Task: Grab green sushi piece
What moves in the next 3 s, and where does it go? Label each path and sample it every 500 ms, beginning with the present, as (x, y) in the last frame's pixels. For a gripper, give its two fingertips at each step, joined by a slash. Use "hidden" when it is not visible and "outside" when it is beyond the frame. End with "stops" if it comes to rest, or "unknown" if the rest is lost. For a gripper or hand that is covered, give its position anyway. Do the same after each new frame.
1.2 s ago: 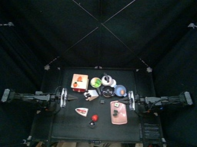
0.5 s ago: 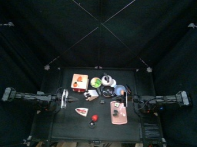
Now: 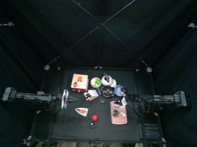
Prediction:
right gripper: (114, 103)/(114, 102) (117, 105)/(117, 103) (120, 106)/(119, 104) (121, 108)/(121, 104) (120, 108)/(119, 104) (118, 108)/(117, 103) (116, 109)/(116, 103)

